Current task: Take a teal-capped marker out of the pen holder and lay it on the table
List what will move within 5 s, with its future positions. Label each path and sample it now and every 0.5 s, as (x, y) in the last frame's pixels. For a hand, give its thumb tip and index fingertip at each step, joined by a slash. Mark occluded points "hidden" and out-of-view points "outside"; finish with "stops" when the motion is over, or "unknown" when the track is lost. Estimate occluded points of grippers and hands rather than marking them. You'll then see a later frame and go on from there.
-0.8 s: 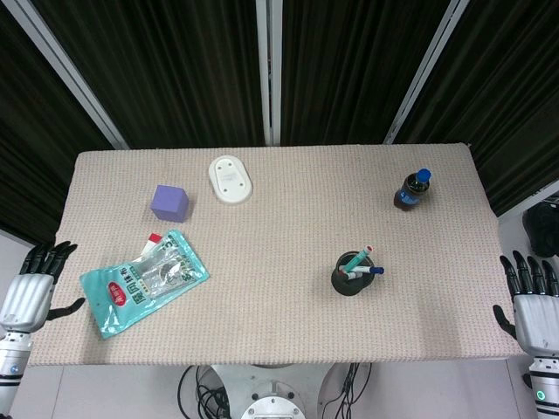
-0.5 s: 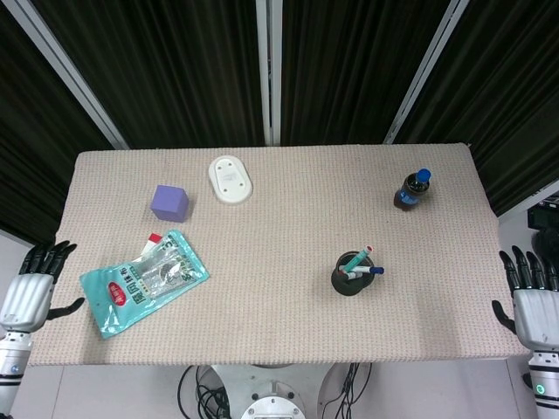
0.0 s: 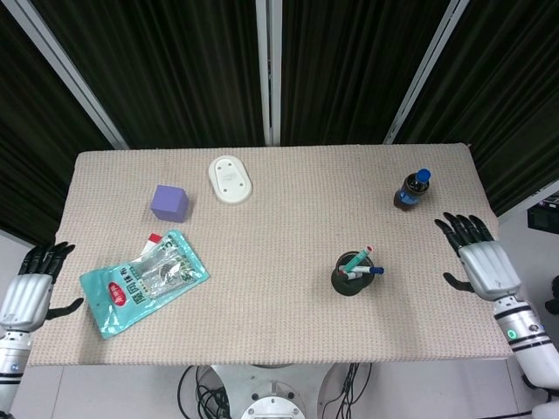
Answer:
teal marker with red cap: (355, 261) (355, 261) (355, 261) (355, 261) (355, 261) (357, 260) (357, 259) (358, 256) (360, 249) (373, 230) (397, 234)
right robot hand: (445, 274)/(436, 220) (391, 255)/(378, 213) (375, 255)/(366, 228) (369, 257)/(364, 235) (364, 259)/(361, 242) (364, 259)/(364, 246) (366, 257)/(367, 247) (367, 254)/(368, 245) (369, 249)/(369, 240) (383, 237)/(384, 228) (403, 240)/(405, 231)

